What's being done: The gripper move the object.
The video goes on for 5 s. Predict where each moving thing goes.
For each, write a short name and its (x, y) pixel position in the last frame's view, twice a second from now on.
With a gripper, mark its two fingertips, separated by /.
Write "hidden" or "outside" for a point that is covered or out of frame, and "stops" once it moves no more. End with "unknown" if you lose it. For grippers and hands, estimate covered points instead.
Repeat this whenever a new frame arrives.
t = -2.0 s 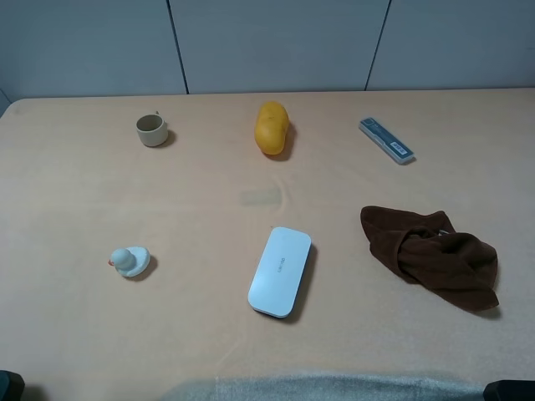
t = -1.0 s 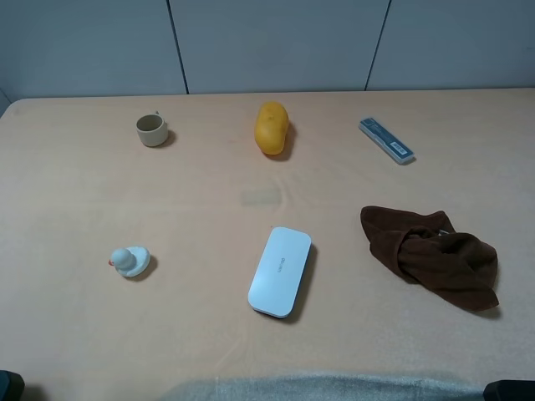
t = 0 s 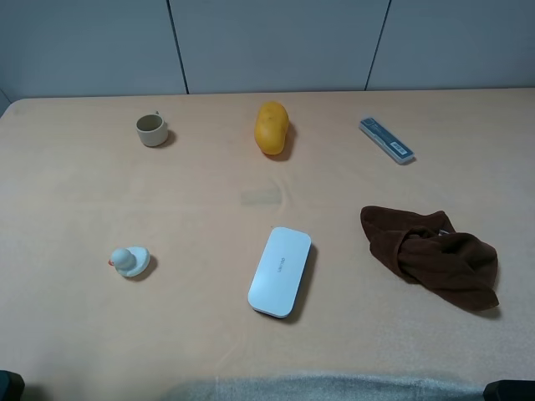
black robot gripper: outside outside outside outside (42, 246)/(79, 271) (88, 252)/(116, 283) (113, 250)/(140, 280) (116, 251)/(141, 280) (118, 253)/(142, 280) (121, 254)/(143, 280) (125, 256)/(140, 277)

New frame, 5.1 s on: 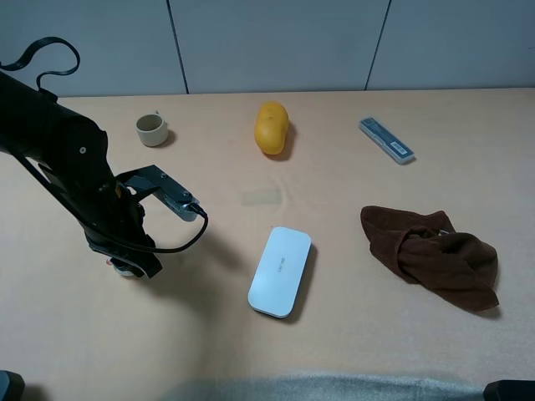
light blue toy duck: (129, 261) (128, 259) (130, 239) (134, 210) (157, 156) (212, 150) (266, 144) (314, 140) (335, 140) (348, 137) (353, 143)
black robot gripper: (126, 256)/(140, 277) (127, 254)/(140, 274) (131, 235)/(145, 255) (135, 206)/(150, 227) (159, 155)/(176, 174) (211, 149)/(227, 167) (263, 144)/(279, 161) (310, 140)/(325, 156) (333, 140)/(347, 154) (346, 136)/(361, 150) (351, 140)/(366, 154)

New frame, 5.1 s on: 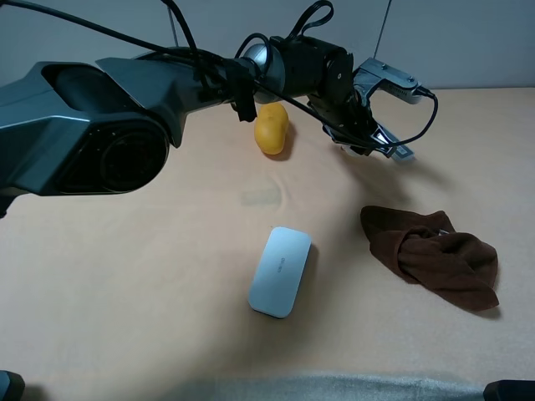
light blue toy duck: (354, 145) (354, 146) (354, 154) (354, 162) stops
black robot gripper: (352, 141)/(367, 155) (351, 143)/(366, 157) (345, 143)/(369, 160) (339, 142)/(373, 162) (334, 136)/(376, 161) (333, 126)/(377, 155) (325, 111)/(373, 143) (318, 82)/(372, 116) (295, 46)/(357, 85) (231, 35)/(295, 78) (147, 42)/(211, 84)

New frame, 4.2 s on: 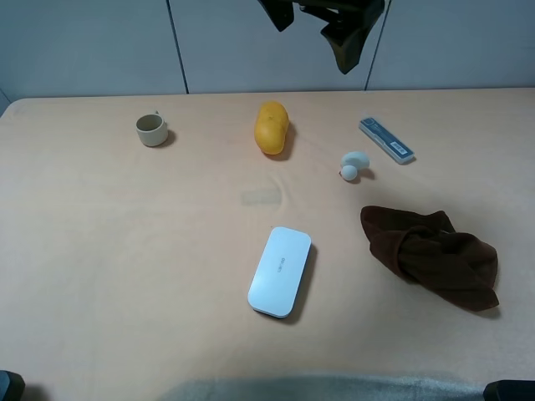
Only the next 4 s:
black robot gripper: (281, 31)/(345, 74) (197, 38)/(261, 80) (114, 45)/(177, 87) outside outside outside outside outside outside

